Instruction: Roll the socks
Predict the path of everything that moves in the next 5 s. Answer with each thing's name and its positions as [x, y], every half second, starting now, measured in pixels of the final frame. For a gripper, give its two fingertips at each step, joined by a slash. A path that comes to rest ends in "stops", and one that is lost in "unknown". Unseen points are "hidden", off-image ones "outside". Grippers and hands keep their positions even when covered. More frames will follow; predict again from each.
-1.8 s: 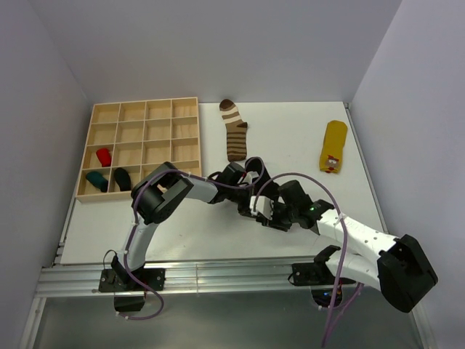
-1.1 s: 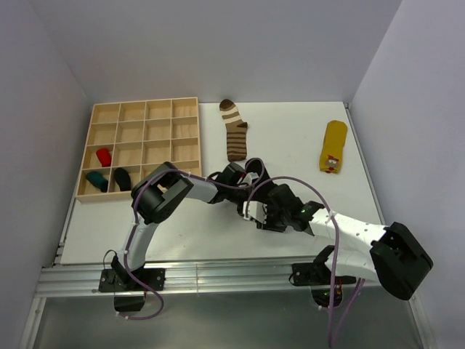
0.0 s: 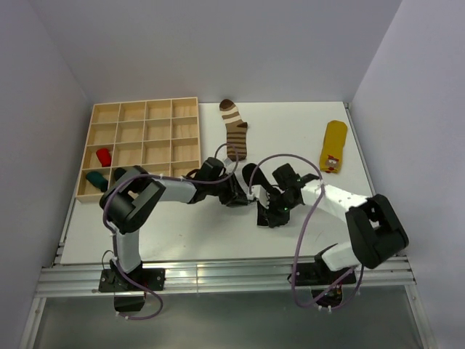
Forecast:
robot's left gripper: [247, 203]/[250, 201] [250, 194]/[253, 194] [268, 205]/[273, 211] [270, 214]/[274, 220] [271, 214]/[275, 220] [271, 216]/[273, 218] [271, 219]/[271, 219] [272, 220]/[272, 220] [267, 223]/[267, 223] [267, 216]/[267, 216] [267, 214]/[267, 214]
robot's right gripper: [270, 225]/[270, 223] [273, 219]/[273, 218] [274, 221]/[274, 220] [273, 219]/[273, 219] [273, 219]/[273, 219] [273, 219]/[274, 219] [273, 218]/[274, 217] [276, 206]/[278, 204] [284, 202]/[287, 197] [274, 221]/[276, 210] [271, 224]/[272, 213]

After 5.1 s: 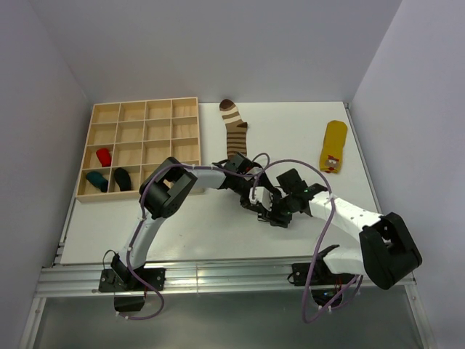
robot's left gripper: [267, 214]/[267, 214] [265, 212]/[266, 212] [260, 209]/[262, 207] [249, 197]/[252, 196] [268, 205]/[274, 211] [268, 214]/[273, 222] [270, 218]/[272, 221] [268, 223]/[268, 223] [265, 221]/[265, 221] stops
robot's right gripper: [271, 224]/[272, 213] [271, 218]/[271, 215] [274, 217]/[275, 215] [277, 221]/[277, 220] [277, 219]/[277, 218] [276, 219]/[277, 219] [276, 219]/[277, 219] [272, 207]/[275, 204] [279, 196]/[283, 190] [275, 222]/[276, 211] [271, 226]/[271, 215]

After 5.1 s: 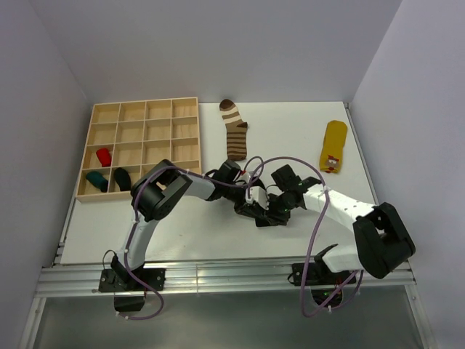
robot's left gripper: [263, 219]/[263, 219] [259, 216]/[262, 214] [248, 201]/[250, 200] [246, 189]/[249, 189] [261, 205]/[266, 210] [264, 208]/[269, 213] [267, 214]/[268, 215] [268, 217]/[268, 217] [262, 216]/[262, 216] [260, 217]/[260, 217] [258, 218]/[258, 218]
robot's right gripper: [271, 224]/[271, 216] [269, 220]/[269, 218] [269, 219]/[269, 218] [271, 216]/[271, 215] [271, 216]/[271, 215] [271, 216]/[271, 216] [271, 217]/[272, 217] [269, 210]/[272, 209] [277, 195]/[280, 191] [270, 222]/[271, 211] [267, 224]/[267, 209]

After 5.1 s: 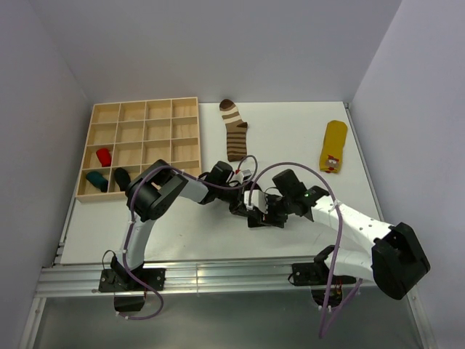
robot's left gripper: [258, 218]/[258, 218] [258, 218]/[258, 218] [255, 210]/[256, 210] [235, 200]/[236, 199] [245, 200]/[251, 203] [255, 207]/[261, 214] [257, 215]/[262, 221] [262, 219]/[262, 219] [262, 217]/[262, 217] [259, 215]/[259, 215] [255, 215]/[255, 215]
robot's right gripper: [265, 224]/[265, 209] [263, 226]/[263, 219] [262, 223]/[262, 219] [263, 220]/[263, 217] [262, 220]/[263, 219] [263, 220]/[264, 219] [263, 221]/[264, 220] [265, 221]/[266, 220] [264, 206]/[267, 203] [273, 188]/[276, 185] [270, 216]/[272, 204]

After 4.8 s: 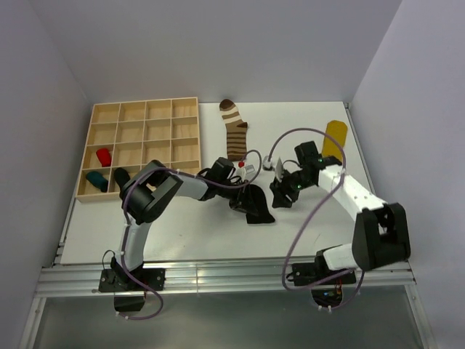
robot's left gripper: [257, 215]/[257, 215] [254, 216]/[254, 216] [254, 216]/[254, 216] [252, 216]/[253, 215] [239, 203]/[242, 202] [227, 196]/[229, 196] [243, 204]/[248, 208] [247, 206]/[253, 212] [250, 211]/[254, 216] stops
robot's right gripper: [272, 206]/[275, 196] [266, 221]/[266, 206] [259, 228]/[258, 213] [257, 221]/[257, 214] [256, 220]/[255, 214] [258, 218]/[258, 213] [255, 218]/[255, 215] stops

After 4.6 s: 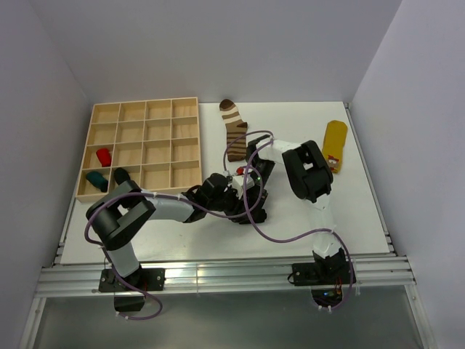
black sock with white stripes: [250, 208] [250, 208] [250, 208] [251, 209] [250, 209] [247, 210] [243, 212] [240, 217] stops
robot's left gripper: [249, 212]/[252, 217] [248, 213]/[251, 217] [249, 214]/[251, 217] [250, 215]/[252, 217] [252, 214]/[254, 216] [247, 212]/[248, 213] [240, 216]/[241, 216] [239, 222]/[239, 221] [238, 222]/[239, 222] [237, 221]/[238, 220] [231, 210]/[233, 209]
robot's right gripper: [254, 219]/[255, 217] [254, 219]/[255, 218] [254, 219]/[255, 218] [255, 219]/[256, 218] [257, 215]/[258, 212] [263, 199]/[264, 195] [264, 206]/[265, 195] [250, 223]/[250, 208] [247, 233]/[244, 219] [243, 226]/[242, 220] [243, 225]/[242, 219]

